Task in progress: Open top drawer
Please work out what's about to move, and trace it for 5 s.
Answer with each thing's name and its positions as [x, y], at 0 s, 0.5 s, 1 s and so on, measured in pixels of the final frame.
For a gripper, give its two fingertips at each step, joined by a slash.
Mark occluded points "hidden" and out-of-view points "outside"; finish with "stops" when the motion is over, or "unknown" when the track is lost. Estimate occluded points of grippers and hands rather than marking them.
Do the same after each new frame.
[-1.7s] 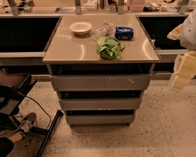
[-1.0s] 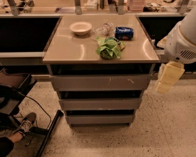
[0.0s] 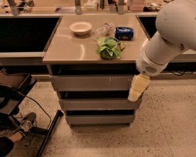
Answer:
robot gripper with yellow fingers: [132, 100]/[137, 61] [116, 98]/[125, 64] [108, 98]/[118, 67] [104, 99]/[114, 69] [99, 100]/[111, 72] [98, 99]/[110, 72] [97, 98]/[109, 72] [96, 100]/[107, 74] [93, 103]/[104, 78] [94, 102]/[104, 78] [93, 98]/[102, 76]

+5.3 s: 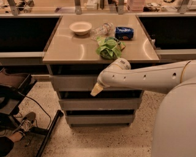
gray top drawer: [100, 78] [100, 78] [100, 78] [100, 79] [100, 80] [101, 80] [101, 81] [101, 82] [101, 82] stops
robot gripper with yellow fingers: [92, 95]/[100, 74] [95, 89]/[100, 76] [97, 85]/[100, 77] [97, 86]/[100, 78] [96, 87]/[100, 78] [96, 88]/[100, 79] [96, 89]/[101, 80] [96, 90]/[101, 81] [96, 91]/[101, 82] [96, 93]/[102, 83] [96, 95]/[102, 85]

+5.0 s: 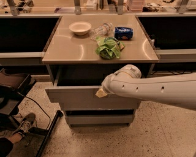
gray top drawer: [101, 84] [101, 84] [101, 85] [102, 85] [102, 86] [102, 86] [102, 86] stops
robot gripper with yellow fingers: [96, 95]/[102, 85] [97, 95]/[103, 85] [97, 96]/[103, 85] [97, 97]/[103, 86] [97, 98]/[103, 87] [97, 99]/[104, 88] [98, 100]/[104, 89] [98, 101]/[104, 90] [98, 101]/[104, 90] [98, 102]/[105, 91] [99, 103]/[105, 92]

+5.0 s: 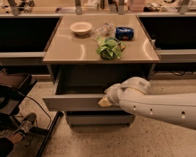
gray top drawer: [102, 88] [102, 88] [102, 89] [102, 89] [102, 90] [102, 90] [102, 91] [102, 91] [102, 92] stops
robot gripper with yellow fingers: [99, 103]/[105, 92] [99, 104]/[105, 93] [100, 104]/[106, 94] [101, 105]/[107, 95] [101, 106]/[107, 96] [102, 107]/[107, 97] [103, 109]/[108, 98] [103, 108]/[108, 98] [103, 109]/[109, 99] [105, 110]/[110, 101] [106, 111]/[111, 101]

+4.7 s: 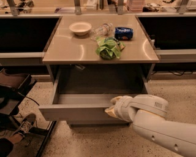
robot gripper with yellow fingers: [105, 111]/[111, 101] [106, 111]/[112, 102] [107, 111]/[112, 102] [108, 112]/[113, 102] [111, 110]/[114, 103] [114, 113]/[115, 109] [118, 132]/[120, 127] [120, 145]/[123, 139] [116, 147]/[126, 135] [112, 152]/[134, 131] [110, 156]/[144, 126]

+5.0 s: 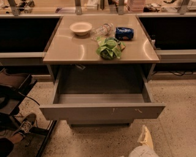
robot gripper with yellow fingers: [110, 156]/[144, 126] [108, 152]/[139, 115] [109, 141]/[136, 104] [112, 134]/[140, 99] [114, 128]/[139, 94] [114, 122]/[136, 88] [113, 119]/[131, 85] [112, 115]/[126, 85] [113, 113]/[122, 90] [113, 113]/[119, 95] [114, 114]/[118, 99]

